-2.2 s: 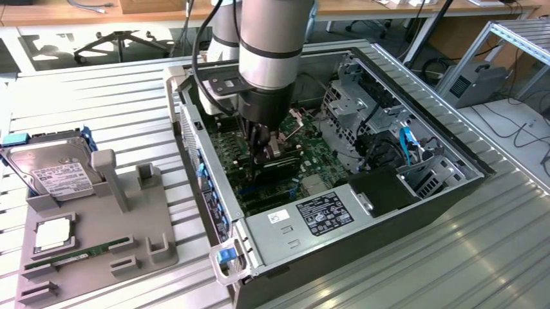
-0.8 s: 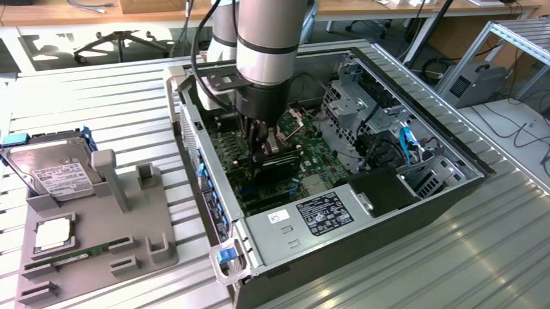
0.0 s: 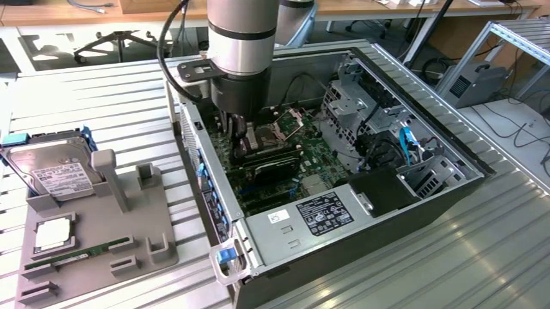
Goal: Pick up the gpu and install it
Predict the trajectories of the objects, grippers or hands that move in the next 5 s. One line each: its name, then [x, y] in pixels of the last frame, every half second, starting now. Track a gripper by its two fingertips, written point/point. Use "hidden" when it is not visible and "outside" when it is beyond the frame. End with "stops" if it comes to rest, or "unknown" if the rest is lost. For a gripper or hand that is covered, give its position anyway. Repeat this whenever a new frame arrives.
gripper: [239, 161]/[239, 161] [236, 159]/[236, 159] [230, 161]/[230, 161] [226, 162]/[227, 162] [226, 162]/[226, 162] stops

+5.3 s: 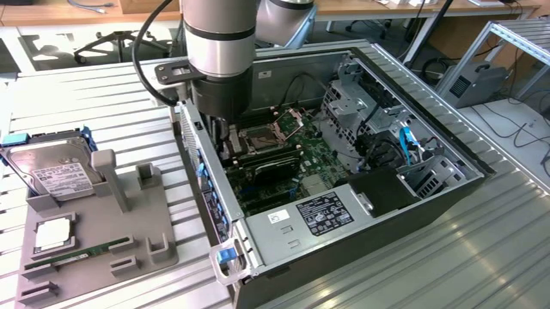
gripper: [223, 164]/[224, 164] [229, 163]/[229, 163] [234, 163]/[234, 163] [233, 163]/[234, 163] [233, 165]/[233, 165] [233, 166]/[233, 167] [233, 166]/[233, 167] [234, 163]/[234, 164] [237, 166]/[237, 166] [239, 166]/[239, 167] [242, 167]/[242, 167]

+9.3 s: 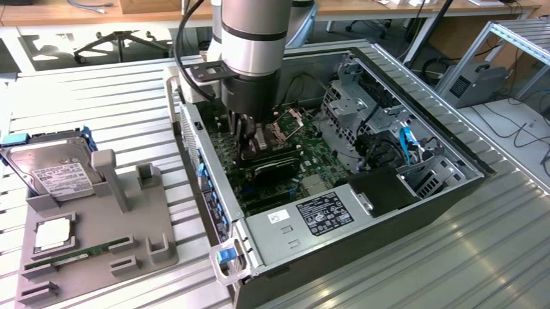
gripper: [244, 164]/[244, 164] [244, 161]/[244, 161] [242, 161]/[242, 161] [237, 162]/[237, 162] [235, 164]/[235, 164] [233, 164]/[233, 165] [231, 165]/[231, 165] [229, 165]/[230, 165] stops

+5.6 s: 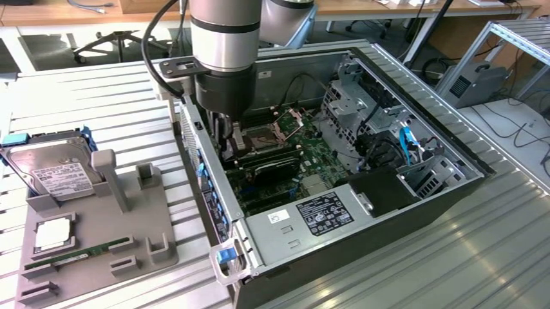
gripper: [226, 166]/[226, 166] [225, 166]/[225, 166] [225, 166]/[225, 166] [224, 166]/[224, 166] [226, 166]/[226, 166] [232, 164]/[232, 165] [242, 162]/[243, 162] [254, 159]/[254, 159] [265, 154]/[265, 154] [272, 147]/[272, 147] [278, 143]/[278, 143]

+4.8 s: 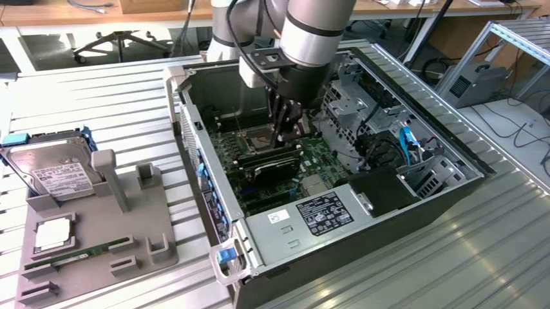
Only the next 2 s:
gripper: [275, 144]/[276, 144] [280, 141]/[280, 141] [291, 142]/[291, 142] [297, 141]/[297, 141] [297, 141]/[298, 141]

